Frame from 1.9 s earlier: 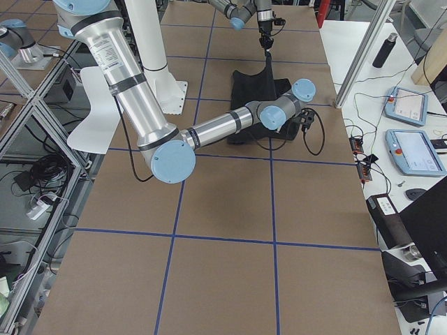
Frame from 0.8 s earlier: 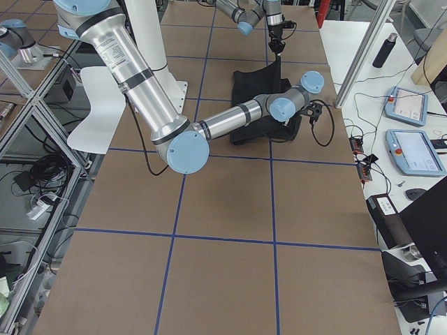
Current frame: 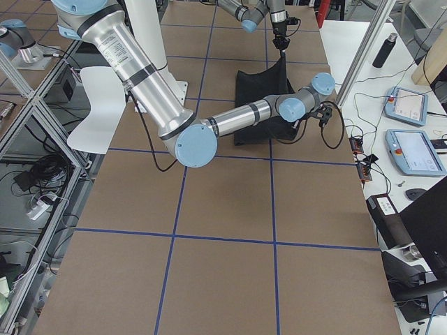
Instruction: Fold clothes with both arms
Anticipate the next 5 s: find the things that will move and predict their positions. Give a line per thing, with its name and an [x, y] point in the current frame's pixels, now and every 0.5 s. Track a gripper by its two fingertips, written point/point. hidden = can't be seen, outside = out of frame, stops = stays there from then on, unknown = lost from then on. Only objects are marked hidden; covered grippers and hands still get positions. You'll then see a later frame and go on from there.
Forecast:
robot's left gripper: [282, 57]/[282, 57] [282, 58]/[282, 58] [282, 58]/[282, 58] [282, 58]/[282, 58] [281, 58]/[283, 58] [277, 53]/[286, 54] [276, 50]/[285, 50] stops
robot's right gripper: [292, 125]/[291, 125] [292, 131]/[292, 131] [293, 127]/[293, 127] [293, 122]/[293, 122] [294, 118]/[291, 125] [290, 114]/[284, 129] [261, 125]/[257, 140] [247, 129]/[244, 143] [242, 132]/[239, 145] [240, 137]/[239, 142] [230, 133]/[230, 133]

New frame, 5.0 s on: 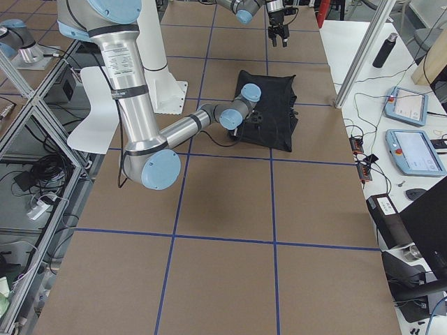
black shirt: [263, 111] [250, 109] [237, 107] [228, 106] stops
robot's left gripper: [275, 47]/[284, 47] [275, 46]/[284, 47] [275, 46]/[284, 47] [266, 54]/[273, 55] [252, 64]/[258, 67] [252, 67]/[258, 71] [254, 69]/[260, 73] [253, 69]/[259, 73] [251, 71]/[256, 75] [249, 76]/[250, 77] [250, 72]/[251, 72]
robot's right gripper: [232, 134]/[232, 135] [204, 117]/[204, 117] [181, 95]/[181, 96] [189, 86]/[186, 95] [218, 84]/[212, 99] [227, 84]/[221, 99] [228, 84]/[222, 100] stops

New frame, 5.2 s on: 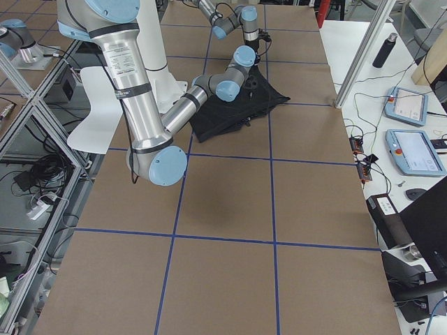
black shirt: [231, 104] [239, 103] [247, 101] [253, 101] stops
robot's left gripper: [255, 68]/[256, 68] [273, 68]/[273, 68] [285, 76]/[286, 76] [292, 79]/[293, 79] [293, 75]/[296, 78] [286, 65]/[290, 71] [276, 57]/[279, 63] [273, 56]/[277, 63] stops
robot's right gripper: [230, 86]/[224, 101] [233, 86]/[227, 102] [237, 88]/[232, 103] [239, 89]/[233, 105] [242, 90]/[236, 105] [232, 95]/[229, 110] [215, 102]/[216, 114] [207, 107]/[210, 117] [204, 112]/[208, 122] [206, 114]/[210, 124] [209, 117]/[213, 126]

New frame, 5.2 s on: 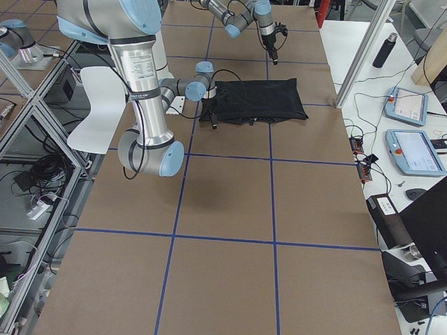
robot's right gripper: [210, 119]/[214, 128] [212, 126]/[216, 136] [216, 119]/[221, 130] [224, 111]/[229, 121] [227, 115]/[232, 124] [235, 123]/[241, 133] [239, 128]/[245, 139] [248, 113]/[254, 123] [256, 110]/[262, 119] [257, 115]/[262, 123] [261, 119]/[267, 128]

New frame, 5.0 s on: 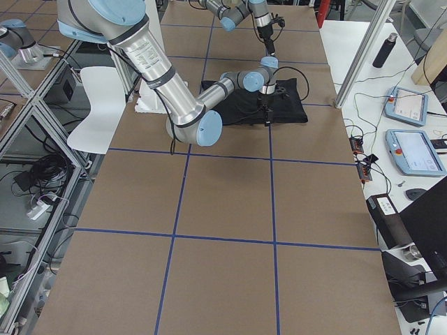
robot's left gripper: [270, 54]/[273, 59] [270, 54]/[273, 59] [270, 54]/[273, 59] [270, 54]/[273, 59] [271, 54]/[273, 59] [271, 54]/[273, 59] [269, 53]/[272, 58] [247, 53]/[250, 56] [222, 63]/[226, 64] [204, 74]/[209, 77] [201, 82]/[206, 85]
robot's right gripper: [260, 119]/[267, 127] [264, 124]/[271, 134] [269, 114]/[276, 124] [275, 112]/[282, 122] [276, 118]/[283, 128] [279, 122]/[286, 132] [278, 112]/[284, 124] [258, 105]/[260, 120] [233, 100]/[232, 114] [222, 98]/[221, 113] [220, 99]/[219, 114]

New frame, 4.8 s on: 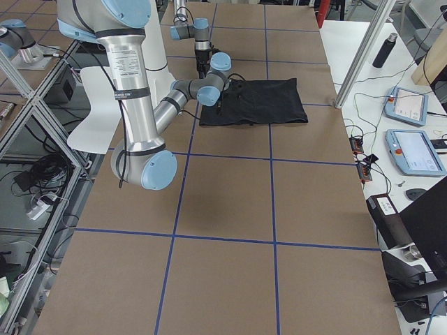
robot's right gripper: [220, 99]/[219, 114] [220, 99]/[219, 114] [220, 99]/[219, 114] [216, 99]/[213, 114] [209, 102]/[205, 115] [210, 103]/[205, 115] [209, 107]/[204, 119] [211, 109]/[207, 120] [211, 110]/[207, 122] stops

